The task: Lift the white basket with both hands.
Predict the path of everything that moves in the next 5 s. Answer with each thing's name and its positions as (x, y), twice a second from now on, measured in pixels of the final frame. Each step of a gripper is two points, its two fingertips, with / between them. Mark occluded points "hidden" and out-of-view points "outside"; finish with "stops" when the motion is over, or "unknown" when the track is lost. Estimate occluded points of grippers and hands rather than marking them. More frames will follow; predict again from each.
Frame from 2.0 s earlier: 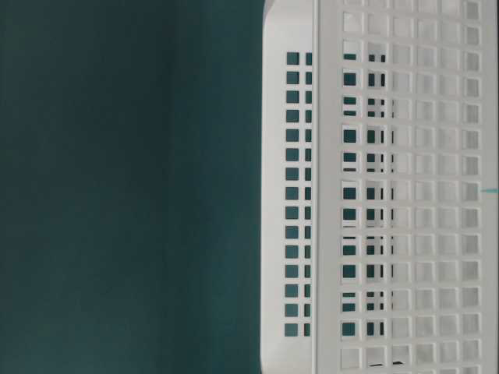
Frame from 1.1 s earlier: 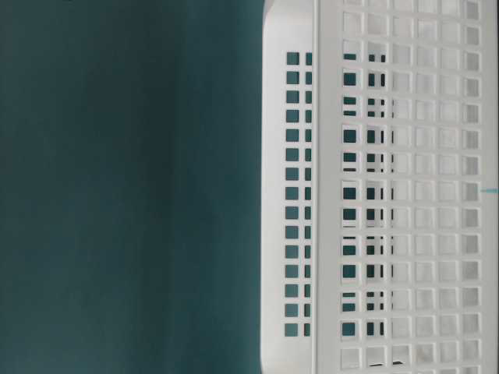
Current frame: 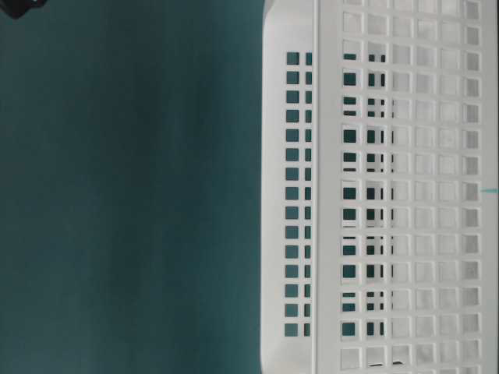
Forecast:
white perforated plastic basket: (380, 189) (380, 189) (380, 189) (380, 189) (379, 189) (379, 190) (365, 190) (273, 185) (142, 182) (54, 183) (21, 179)
left gripper: outside outside outside (300, 339)/(303, 348) (330, 353)/(333, 361) (360, 367)/(362, 372) (343, 368)/(345, 372) (243, 364)/(247, 372) (147, 367)/(151, 372) outside outside
right gripper: outside outside outside (308, 24)/(311, 17) (332, 22)/(334, 12) (356, 20)/(358, 6) (341, 15)/(343, 3) (238, 6)/(240, 0) (139, 0)/(140, 0) outside outside

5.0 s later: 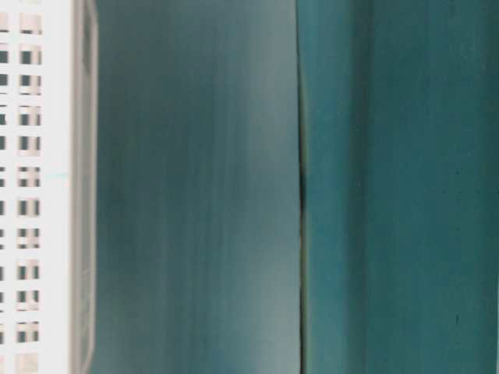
white perforated plastic basket: (20, 178) (9, 179) (18, 178) (144, 178) (273, 187) (338, 185) (368, 185) (374, 189) (377, 188) (377, 179) (381, 176)
left gripper: outside outside outside (183, 366)/(187, 372) (243, 372)/(246, 372) (312, 363)/(315, 372) (343, 359)/(346, 372) (346, 363)/(348, 372) (351, 364)/(353, 371) (353, 348)/(356, 356) (354, 345)/(356, 354)
right gripper: outside outside outside outside (236, 0)/(237, 0) (307, 0)/(309, 0) (346, 1)/(348, 0) (363, 5)/(365, 0) (361, 17)/(363, 6) (357, 40)/(359, 31) (347, 58)/(348, 51)

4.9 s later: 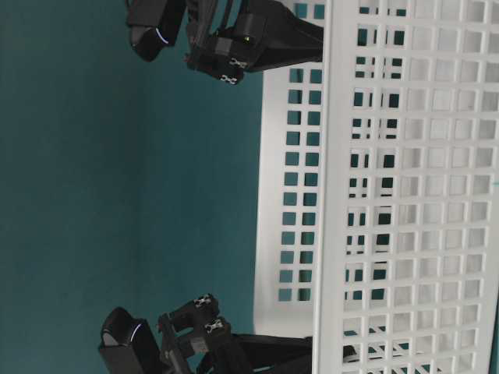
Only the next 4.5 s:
left gripper: (355, 348)/(357, 358) (349, 333)/(352, 341) (327, 312)/(329, 320) (209, 326)/(212, 335) (70, 359)/(73, 366) outside outside outside outside outside
right gripper: (348, 55)/(349, 48) (343, 72)/(345, 65) (350, 65)/(352, 59) (275, 13)/(276, 11) (119, 19)/(122, 14) outside outside outside outside outside

